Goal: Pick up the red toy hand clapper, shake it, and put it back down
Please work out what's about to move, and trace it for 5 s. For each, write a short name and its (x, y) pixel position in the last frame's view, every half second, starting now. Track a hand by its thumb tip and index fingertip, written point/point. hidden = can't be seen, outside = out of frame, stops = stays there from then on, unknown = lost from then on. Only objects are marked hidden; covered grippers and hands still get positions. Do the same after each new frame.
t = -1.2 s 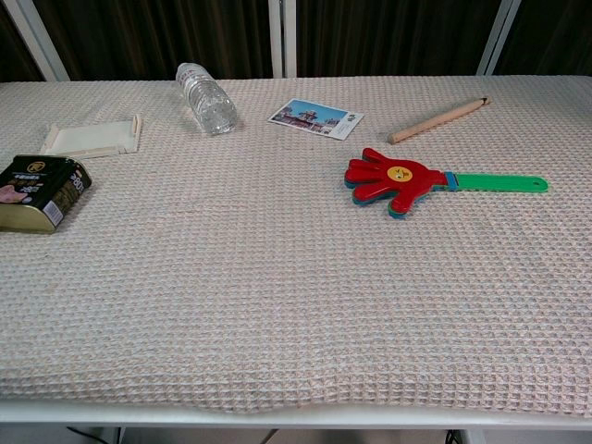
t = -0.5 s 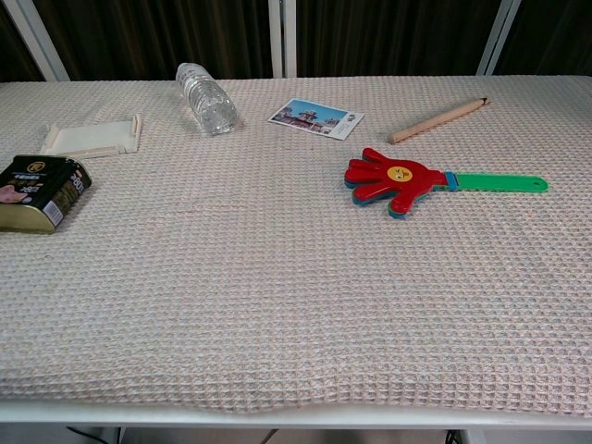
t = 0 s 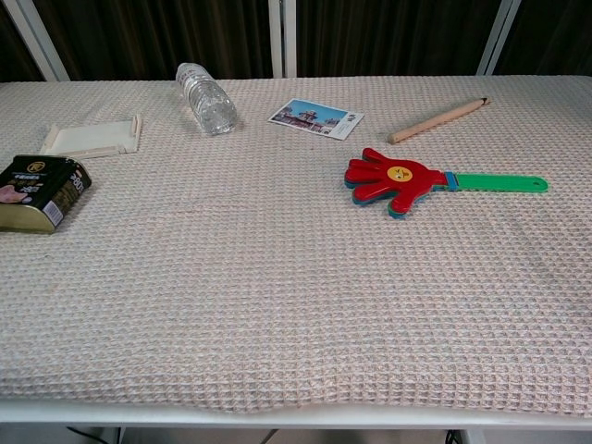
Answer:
red toy hand clapper with green handle: (424, 182) (424, 182) (424, 182) (424, 182) (425, 183) (428, 181) (418, 161) (413, 129) (444, 0) (499, 0) (456, 53)
five-fingered robot hand: outside (528, 183)/(478, 110) (467, 199)/(430, 140) (453, 199)/(429, 165) (445, 195)/(430, 169) (444, 187)/(433, 167) (436, 165)/(428, 148) (429, 136)/(426, 117) (433, 14)/(430, 0) (450, 2)/(450, 0) (458, 53)/(452, 36)

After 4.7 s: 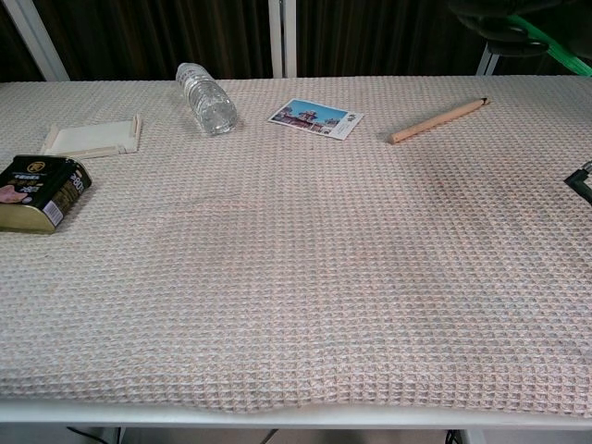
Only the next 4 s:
red toy hand clapper with green handle: (481, 0) (439, 88) (557, 0) (548, 6) (442, 46) (416, 123) (380, 174) (382, 209) (382, 209)
five-fingered robot hand: (450, 2)/(450, 0) (463, 88)/(454, 60) outside outside (462, 59)/(460, 31) (438, 126)/(431, 104) (409, 174)/(398, 136) (444, 188)/(412, 89) outside

